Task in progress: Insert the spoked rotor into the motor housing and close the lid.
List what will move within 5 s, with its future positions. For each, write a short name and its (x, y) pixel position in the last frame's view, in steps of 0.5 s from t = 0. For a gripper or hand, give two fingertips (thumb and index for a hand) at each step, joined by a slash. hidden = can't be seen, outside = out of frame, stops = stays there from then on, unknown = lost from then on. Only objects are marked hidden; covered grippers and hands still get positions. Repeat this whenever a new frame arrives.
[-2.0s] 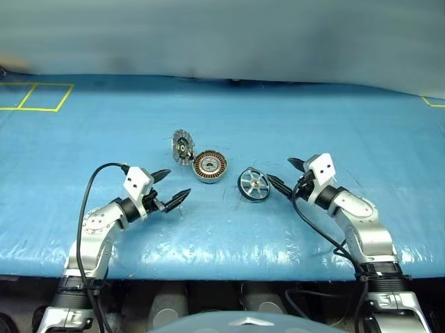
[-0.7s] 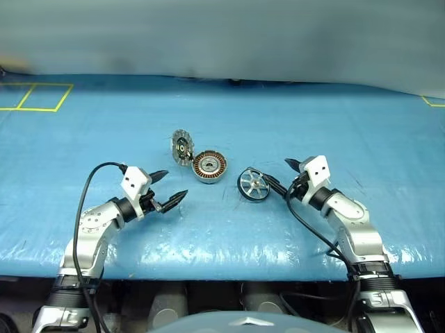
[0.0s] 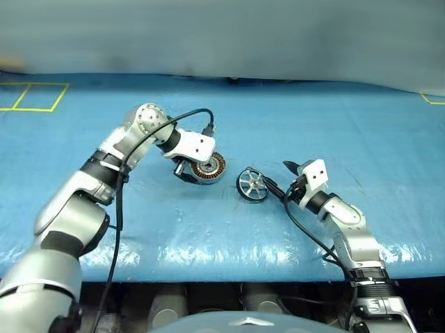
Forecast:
motor housing with copper coils: (208, 168) (211, 168) (210, 169) (208, 176) (206, 187) (205, 196) (207, 196) (205, 196) stops
left gripper: (212, 161)/(198, 183) (212, 163)/(192, 187) (213, 168)/(197, 188) (209, 174)/(199, 186) (207, 181)/(196, 189) (204, 189)/(192, 198) (204, 186)/(182, 201) (213, 162)/(197, 196) (189, 165)/(204, 194) (190, 168)/(206, 195) (186, 173)/(203, 199)
right gripper: (282, 162)/(261, 176) (289, 164)/(266, 178) (291, 167)/(268, 180) (293, 166)/(269, 179) (293, 164)/(268, 178) (290, 164)/(266, 178) (289, 164)/(265, 179) (286, 165)/(264, 180) (276, 167)/(255, 182) (266, 148)/(248, 167) (259, 151)/(245, 171)

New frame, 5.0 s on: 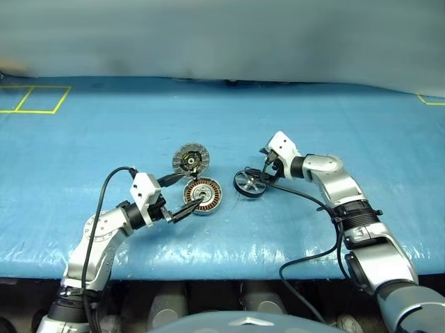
spoked rotor: (250, 184) (245, 185) (245, 185) (243, 188) (241, 191) (236, 193) (238, 198) stops
left gripper: (186, 173)/(203, 199) (186, 175)/(203, 200) (186, 175)/(202, 200) (184, 175)/(202, 201) (183, 176)/(201, 201) (182, 177)/(200, 201) (176, 182)/(196, 205) (170, 189)/(191, 212) (168, 191)/(190, 213) (166, 193)/(188, 214) (164, 194)/(187, 215)
right gripper: (259, 151)/(245, 171) (254, 152)/(240, 172) (254, 151)/(241, 169) (255, 153)/(241, 172) (256, 155)/(242, 175) (251, 156)/(237, 175) (230, 145)/(216, 164) (217, 153)/(204, 173) (212, 156)/(203, 170) (207, 159)/(202, 168) (205, 160)/(203, 164)

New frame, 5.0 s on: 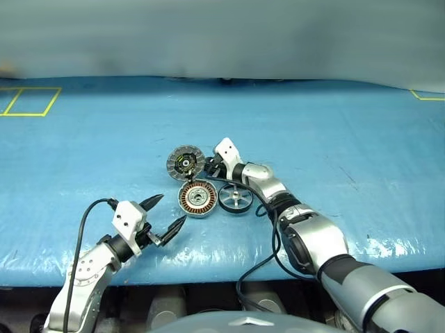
thin metal ring washer: hidden (239, 153) (238, 164) (207, 189) (202, 196) (202, 195) (200, 196) (201, 195) hidden hidden hidden
left gripper: (164, 194)/(187, 215) (170, 186)/(191, 210) (171, 185)/(188, 210) (172, 187)/(188, 213) (172, 188)/(188, 214) (171, 189)/(188, 215) (171, 190)/(188, 216) (170, 190)/(188, 215) (169, 192)/(187, 217) (171, 192)/(188, 217) (173, 192)/(190, 217)
right gripper: (205, 160)/(203, 164) (239, 149)/(234, 154) (238, 159)/(232, 165) (206, 182)/(203, 191) (203, 189)/(200, 197) (202, 189)/(198, 198) (200, 187)/(196, 198) (198, 191)/(197, 195) (194, 192)/(193, 196) (215, 187)/(214, 192) (237, 182)/(236, 188)

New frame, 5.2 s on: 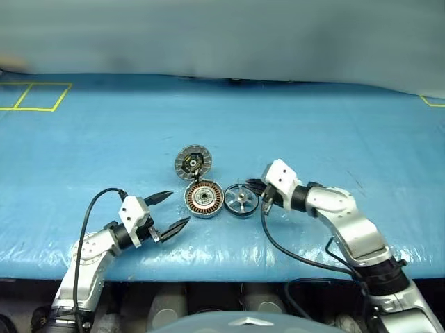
spoked rotor: (241, 200) (241, 199) (243, 200) (237, 199) (222, 189) (212, 187) (209, 189) (206, 190) (204, 192) (202, 196) (202, 196)
right gripper: (245, 180)/(244, 186) (251, 189)/(249, 197) (250, 200)/(248, 207) (244, 203)/(242, 208) (228, 194)/(227, 198) (218, 192)/(218, 195) (216, 193)/(216, 197) (214, 193)/(213, 198) (209, 191)/(208, 198) (201, 191)/(200, 195) (197, 192)/(197, 195)

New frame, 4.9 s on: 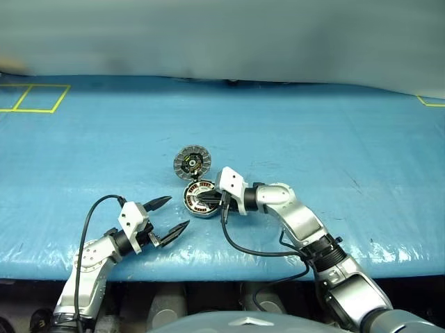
round silver motor lid: (192, 162) (192, 162) (194, 162) (198, 168) (204, 184) (208, 194) (208, 194) (207, 194) (207, 194) (207, 194) (204, 188)
left gripper: (172, 197)/(190, 221) (164, 187)/(180, 203) (170, 160)/(177, 166) (193, 148)/(195, 151) (203, 170)/(204, 173) (205, 184)/(206, 188) (193, 186)/(195, 190) (181, 187)/(184, 192) (179, 195)/(183, 199) (179, 199)/(182, 203) (178, 202)/(181, 206)
right gripper: (197, 196)/(197, 199) (205, 188)/(205, 192) (221, 195)/(220, 198) (227, 195)/(227, 197) (233, 192)/(232, 195) (233, 188)/(232, 192) (224, 185)/(219, 196) (215, 182)/(207, 200) (215, 178)/(202, 201) (215, 176)/(200, 201) (230, 164)/(215, 183)

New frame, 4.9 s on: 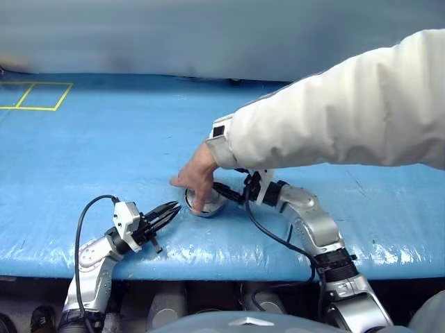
round silver motor lid: (207, 193) (195, 169) (198, 162) (197, 163) (197, 171) (200, 196) stops
left gripper: (178, 202)/(181, 206) (177, 203)/(179, 207) (176, 202)/(179, 206) (170, 200)/(174, 203) (169, 202)/(173, 205) (169, 201)/(172, 205) (171, 201)/(175, 205) stops
right gripper: (226, 165)/(211, 185) (246, 158)/(231, 177) (247, 158)/(230, 176) (227, 148)/(226, 151) (193, 154)/(192, 157) (199, 199)/(199, 203) (199, 186)/(197, 189) (202, 173)/(190, 202) (203, 176)/(192, 202) (203, 179)/(194, 202) (204, 180)/(195, 203)
human hand: (195, 212)/(171, 182) (198, 173)/(182, 164) (246, 110)/(234, 110) outside outside outside outside outside outside outside outside

